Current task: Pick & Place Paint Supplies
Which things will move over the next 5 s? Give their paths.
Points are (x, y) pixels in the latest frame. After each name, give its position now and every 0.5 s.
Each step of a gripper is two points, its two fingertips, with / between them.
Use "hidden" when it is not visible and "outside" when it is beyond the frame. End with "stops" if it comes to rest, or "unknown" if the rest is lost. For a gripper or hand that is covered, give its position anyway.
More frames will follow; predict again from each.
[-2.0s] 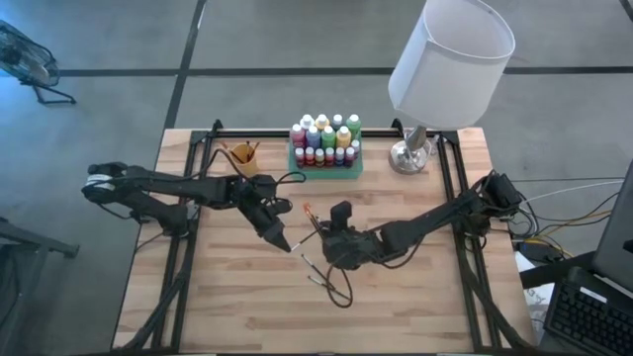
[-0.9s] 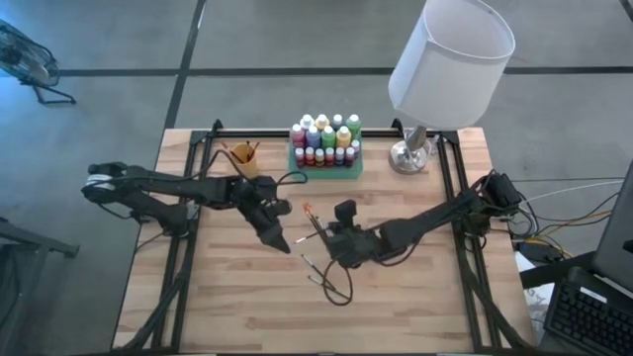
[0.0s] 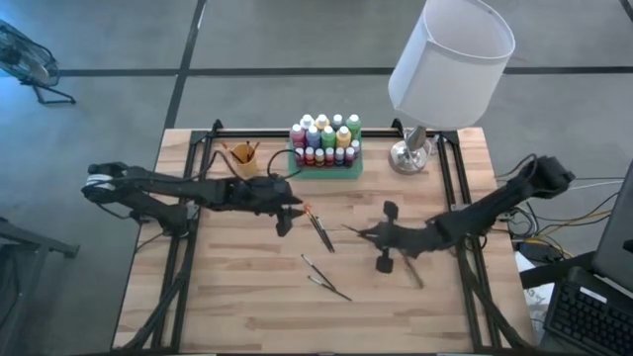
thin black paintbrush: (361, 233) (356, 220) (355, 220) (355, 220) (355, 220) (355, 221) (355, 220) (354, 220) (346, 203) (307, 169) (265, 152)
robot's left gripper: (301, 202)/(304, 212) (317, 185)/(318, 199) (335, 198)/(336, 212) (339, 196)/(340, 211) (349, 204)/(348, 219) (356, 207)/(354, 222) (355, 212)/(355, 217) (355, 214)/(355, 216) (349, 198)/(349, 199) (310, 158)/(310, 158) (268, 141)/(268, 141)
robot's right gripper: (358, 234)/(358, 234) (355, 223)/(355, 223) (352, 222)/(352, 222) (353, 224)/(353, 224) (353, 223)/(353, 223) (353, 224)/(353, 223) (353, 224)/(353, 223) (353, 224)/(353, 223) (354, 230)/(354, 216) (355, 221)/(359, 205) (356, 220)/(359, 205)

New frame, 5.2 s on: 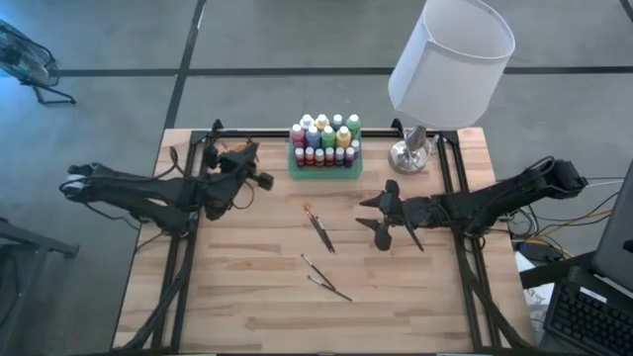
robot's left gripper: (255, 143)/(256, 143) (238, 137)/(239, 137) (237, 135)/(237, 135) (238, 141)/(238, 141) (241, 146)/(242, 146) (241, 146)/(246, 147) (255, 130)/(264, 133) (284, 148)/(290, 157) (289, 204)/(291, 216) (288, 222)/(288, 234) (288, 222)/(289, 235)
robot's right gripper: (356, 219)/(359, 205) (355, 215)/(359, 200) (355, 215)/(359, 200) (355, 214)/(359, 200) (355, 215)/(360, 199) (355, 215)/(359, 200) (355, 216)/(360, 200) (355, 217)/(360, 199) (355, 217)/(360, 198) (353, 217)/(358, 200) (329, 232)/(333, 212)

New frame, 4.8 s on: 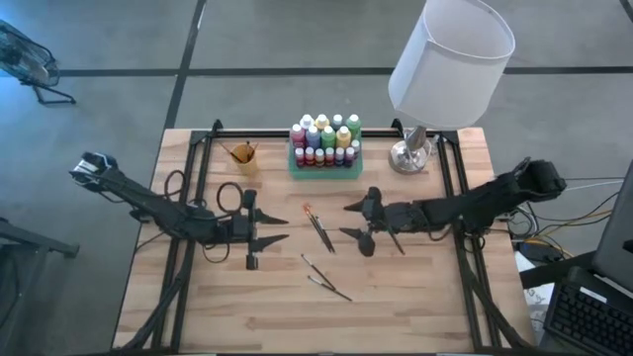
robot's left gripper: (288, 222)/(289, 235) (288, 223)/(289, 235) (289, 223)/(289, 235) (289, 223)/(289, 235) (289, 222)/(290, 234) (292, 196)/(297, 206) (292, 196)/(297, 206) (293, 194)/(297, 203) (308, 200)/(311, 209) (312, 201)/(313, 209) (314, 203)/(312, 213)
robot's right gripper: (340, 227)/(345, 208) (317, 229)/(323, 212) (325, 226)/(331, 213) (327, 234)/(332, 222) (326, 230)/(332, 219) (330, 225)/(336, 214) (323, 229)/(329, 220) (338, 224)/(343, 216) (357, 207)/(364, 199) (369, 203)/(374, 197) (369, 201)/(373, 196)

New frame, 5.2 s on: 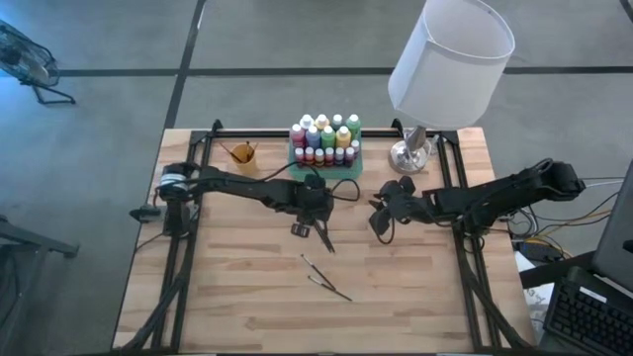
robot's left gripper: (318, 203)/(314, 213) (321, 204)/(317, 215) (318, 197)/(317, 208) (313, 194)/(314, 203) (284, 179)/(286, 187) (275, 186)/(277, 194) stops
robot's right gripper: (369, 201)/(373, 196) (370, 199)/(372, 196) (355, 209)/(358, 204) (333, 221)/(336, 214) (319, 224)/(324, 217) (319, 225)/(322, 219) (317, 227)/(322, 220) (320, 226)/(323, 221) (320, 228)/(324, 221) (322, 228)/(328, 219) (325, 227)/(329, 220)

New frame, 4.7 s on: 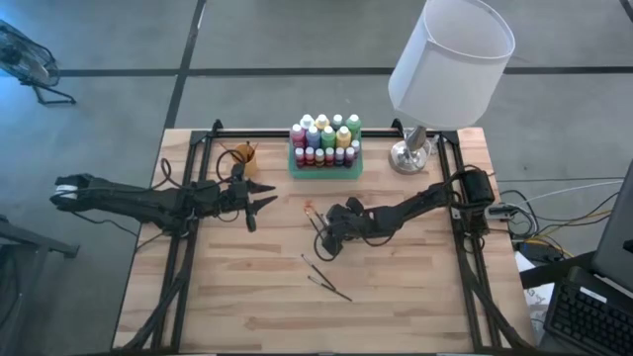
robot's right gripper: (324, 227)/(329, 219) (324, 225)/(328, 219) (318, 214)/(323, 207) (318, 213)/(322, 207) (316, 213)/(321, 207) (317, 212)/(321, 207) (317, 215)/(322, 208) (319, 212)/(320, 211) (317, 215)/(317, 215) (325, 214)/(327, 209) (339, 222)/(338, 215)

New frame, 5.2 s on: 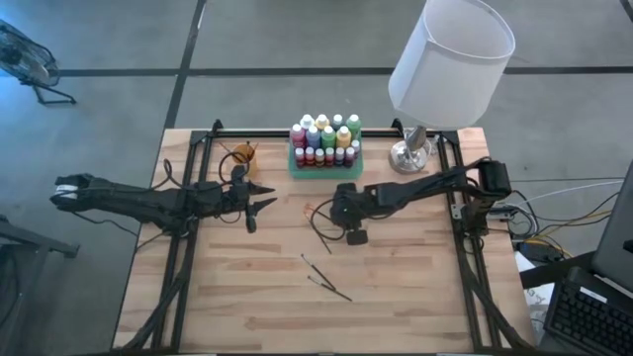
robot's left gripper: (274, 190)/(276, 198) (274, 190)/(276, 198) (274, 190)/(276, 198) (274, 190)/(276, 198) (274, 190)/(276, 198) (274, 190)/(276, 198) (274, 190)/(276, 198) (283, 190)/(288, 205) (298, 189)/(303, 207) (289, 182)/(295, 199) (279, 176)/(287, 193)
robot's right gripper: (338, 222)/(337, 216) (336, 223)/(335, 218) (336, 225)/(335, 219) (336, 221)/(336, 221) (337, 214)/(337, 214) (328, 215)/(328, 215) (328, 216)/(328, 216) (327, 211)/(327, 210) (331, 211)/(331, 210) (328, 230)/(327, 223) (320, 223)/(318, 213)

